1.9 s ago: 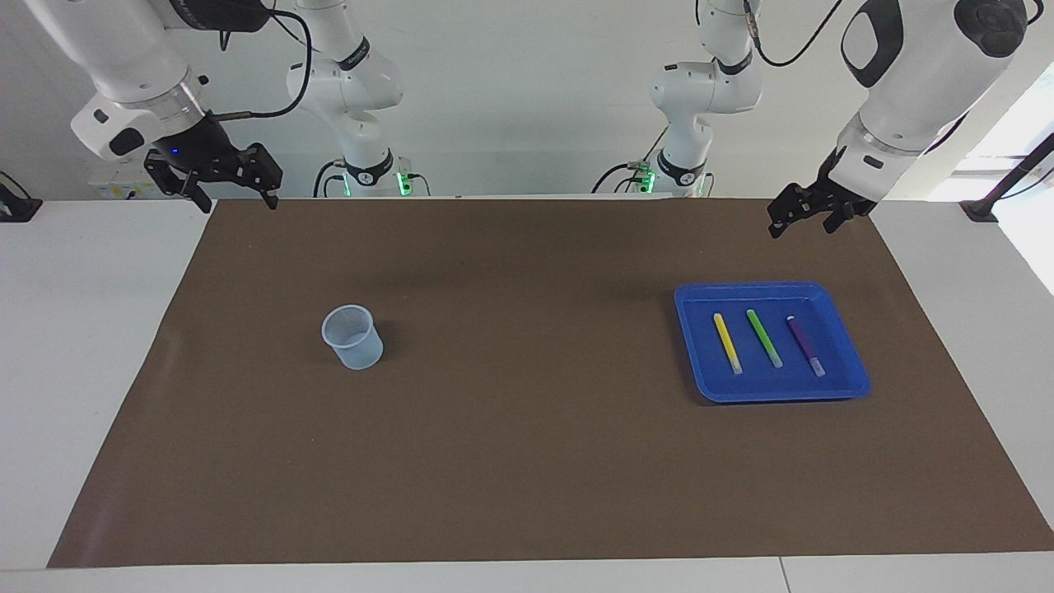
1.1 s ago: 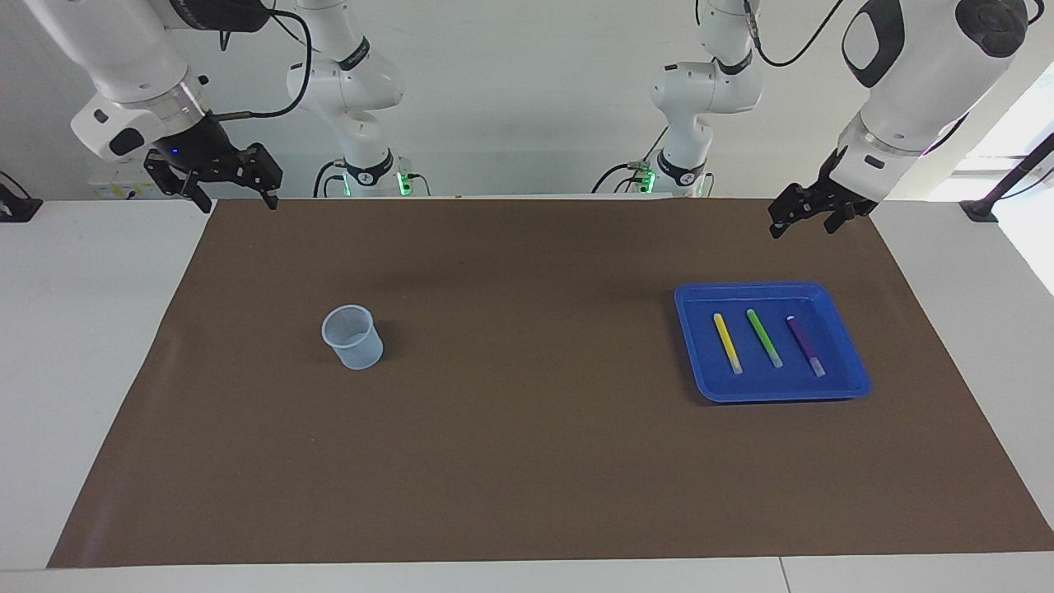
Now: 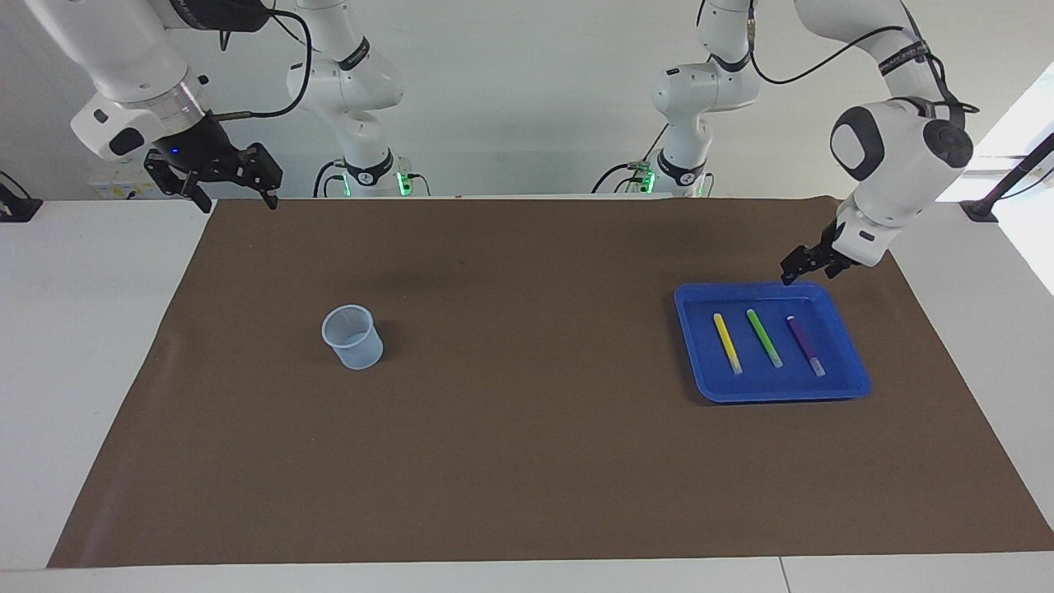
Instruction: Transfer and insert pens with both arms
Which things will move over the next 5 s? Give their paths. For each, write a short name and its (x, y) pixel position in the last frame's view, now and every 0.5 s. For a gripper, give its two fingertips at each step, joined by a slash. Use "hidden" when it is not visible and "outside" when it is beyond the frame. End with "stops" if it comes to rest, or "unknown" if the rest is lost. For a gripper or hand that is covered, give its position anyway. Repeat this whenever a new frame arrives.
purple pen: (805, 346) (805, 346) (804, 346) (800, 347) (798, 346) (795, 332) (775, 288) (671, 249) (597, 246) (559, 238) (537, 234)
robot's left gripper: (789, 282)/(829, 276) (783, 331)/(822, 325) (781, 347)/(817, 345) (785, 350)/(812, 349) (795, 352)/(802, 351) (809, 339)/(816, 338) (776, 294)/(782, 291) (670, 254)/(673, 248) (595, 255)/(596, 248) (553, 245)/(553, 238) (539, 242)/(538, 235)
robot's right gripper: (210, 208)/(271, 204) (209, 208)/(271, 204) (209, 208)/(271, 204) (209, 208)/(271, 204) (209, 208)/(271, 204) (228, 209)/(287, 202) (313, 227)/(361, 208) (368, 207)/(403, 185) (382, 200)/(413, 179) (448, 193)/(484, 173) (474, 209)/(511, 192)

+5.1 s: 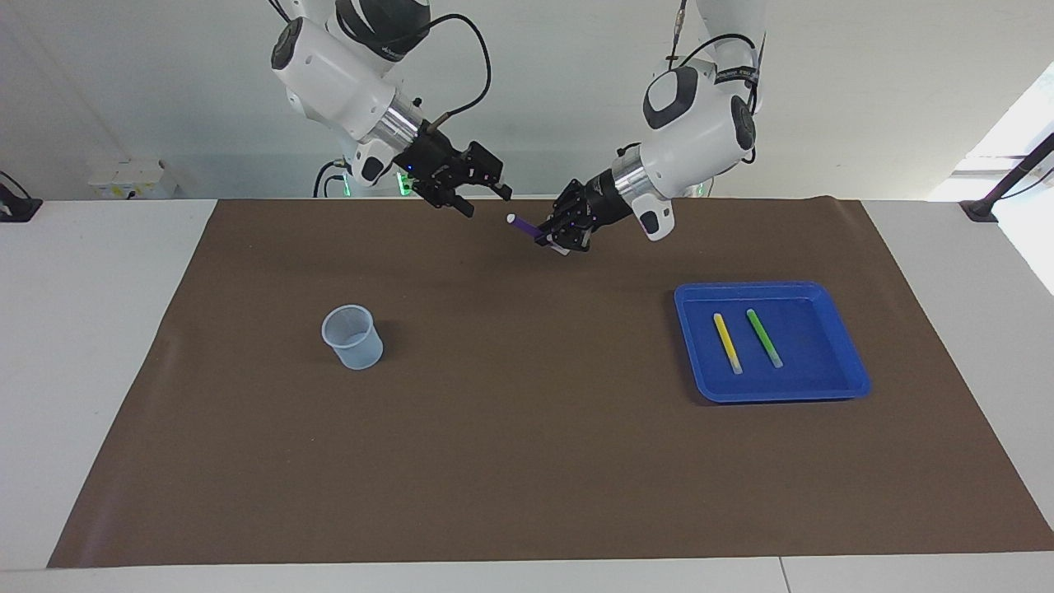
purple pen: (537, 234) (535, 232) (534, 232) (534, 234) (534, 234) (534, 234) (534, 234) (507, 240) (409, 257) (338, 291) (333, 315)
robot's left gripper: (539, 243)/(539, 235) (536, 240)/(536, 233) (535, 241)/(535, 234) (535, 242)/(535, 235) (534, 241)/(534, 234) (534, 240)/(534, 233) (534, 241)/(534, 233) (536, 249)/(535, 215) (564, 265)/(561, 226) (601, 283)/(604, 249) (703, 307)/(709, 278)
robot's right gripper: (474, 212)/(510, 196) (494, 225)/(525, 212) (499, 225)/(522, 215) (505, 223)/(521, 216) (506, 224)/(521, 217) (508, 223)/(522, 217) (513, 221)/(520, 218) (505, 226)/(512, 223) (387, 244)/(397, 240) (322, 277)/(332, 273) (318, 301)/(327, 298)

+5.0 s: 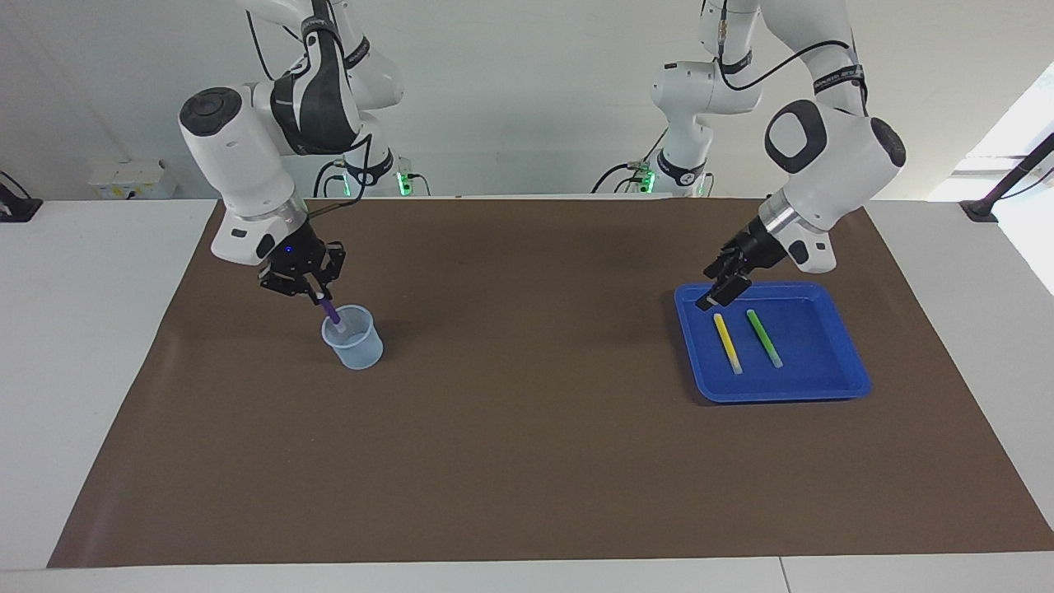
green pen: (764, 338) (764, 338) (764, 338) (764, 338) (764, 338) (764, 338) (765, 335) (754, 315) (705, 274) (648, 244) (610, 228)
robot's left gripper: (700, 307)/(706, 277) (753, 317)/(776, 300) (761, 342)/(797, 333) (755, 349)/(793, 343) (750, 349)/(784, 346) (761, 349)/(775, 348) (764, 347)/(772, 347) (756, 324)/(762, 323) (716, 281)/(720, 277) (647, 254)/(649, 247) (616, 238)/(616, 232)
robot's right gripper: (318, 301)/(327, 297) (327, 318)/(336, 315) (329, 322)/(338, 318) (312, 323)/(350, 308) (351, 302)/(396, 278) (442, 261)/(482, 242) (463, 250)/(500, 233) (474, 249)/(509, 232) (507, 248)/(542, 230) (543, 237)/(581, 218) (560, 226)/(598, 205)

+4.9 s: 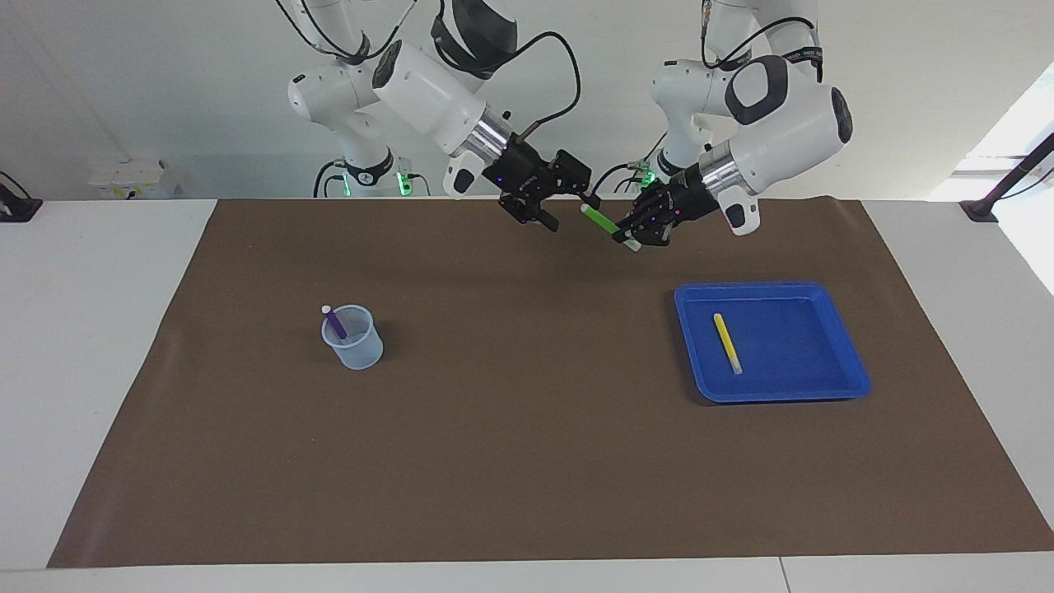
green pen: (611, 227) (606, 232) (598, 229) (597, 230) (593, 233) (555, 247) (438, 275) (363, 305) (348, 324) (344, 326) (342, 331)
robot's left gripper: (617, 239)/(617, 233) (612, 243)/(611, 236) (604, 240)/(603, 233) (604, 240)/(603, 233) (606, 241)/(604, 233) (618, 251)/(611, 217) (638, 258)/(642, 229) (656, 271)/(688, 256) (682, 304)/(724, 298) (698, 334)/(739, 329) (706, 344)/(739, 341)
robot's right gripper: (559, 227)/(598, 206) (570, 224)/(601, 207) (576, 222)/(601, 209) (579, 223)/(595, 214) (582, 222)/(590, 218) (548, 239)/(556, 235) (417, 265)/(426, 260) (350, 297)/(358, 291) (337, 315)/(345, 309) stops

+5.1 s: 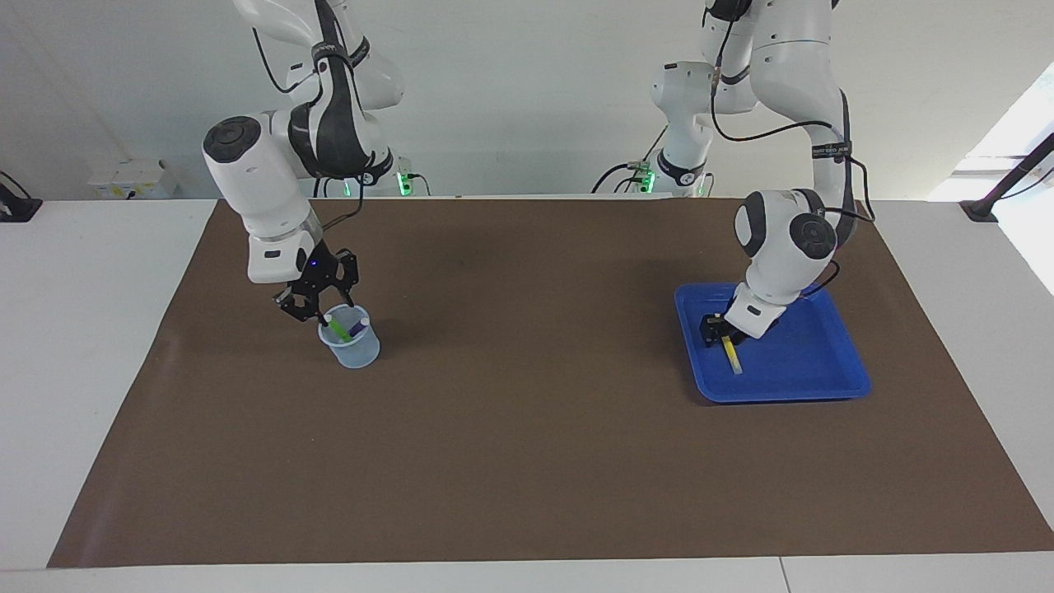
yellow pen: (726, 343) (726, 346) (728, 339) (722, 310) (689, 274) (657, 252) (632, 240) (626, 231) (624, 231) (611, 235) (512, 252)
robot's left gripper: (709, 346)/(736, 343) (721, 347)/(729, 346) (726, 343)/(733, 342) (719, 313)/(726, 311) (687, 279)/(691, 274) (655, 258)/(656, 252) (633, 247)/(632, 239) (625, 237)/(624, 230) (624, 238)/(623, 230) (623, 239)/(621, 228) (628, 246)/(624, 207)
robot's right gripper: (327, 323)/(348, 308) (367, 294)/(412, 264) (480, 258)/(521, 243) (512, 249)/(551, 238) (537, 246)/(572, 237) (574, 228)/(611, 216) (589, 221)/(621, 209) (593, 222)/(619, 212) (603, 221)/(613, 217) (603, 221)/(610, 219) (505, 243)/(513, 239)

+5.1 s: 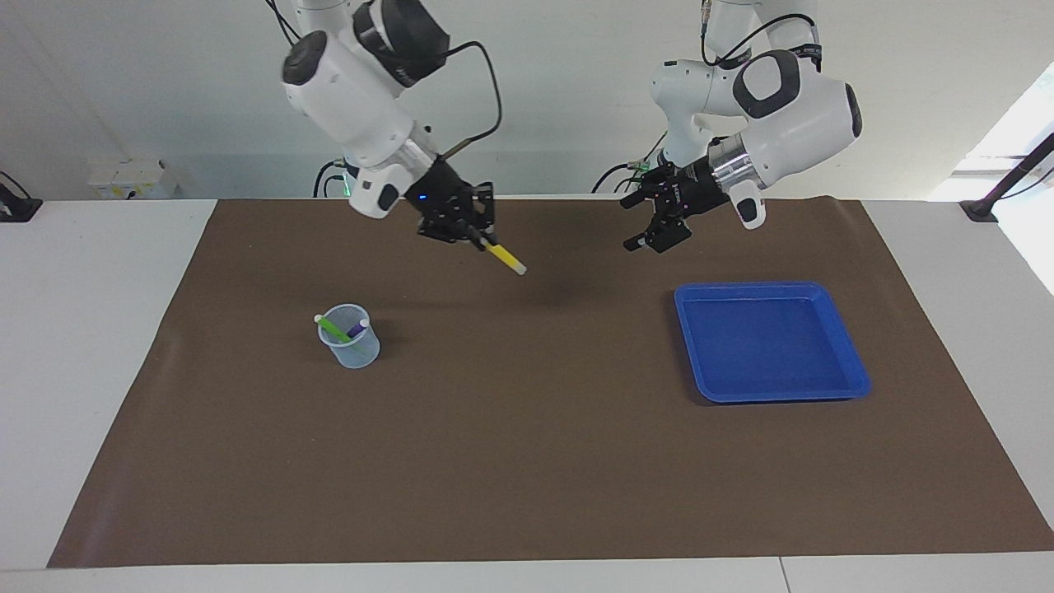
yellow pen: (501, 254) (374, 289) (346, 304) (338, 314) (338, 313) (346, 341) stops
robot's left gripper: (628, 247)/(624, 208) (632, 248)/(627, 210) (641, 255)/(634, 217) (663, 264)/(671, 234) (727, 259)/(759, 240) (759, 223)/(812, 218) (770, 215)/(826, 219) stops
robot's right gripper: (481, 248)/(489, 244) (343, 286)/(352, 281) (320, 305)/(329, 299) (325, 308)/(334, 302) (325, 305)/(333, 299) (305, 302)/(341, 279) (276, 262)/(331, 239) (229, 207)/(292, 195) (206, 181)/(270, 174) (209, 193)/(272, 189) (207, 199)/(269, 196)

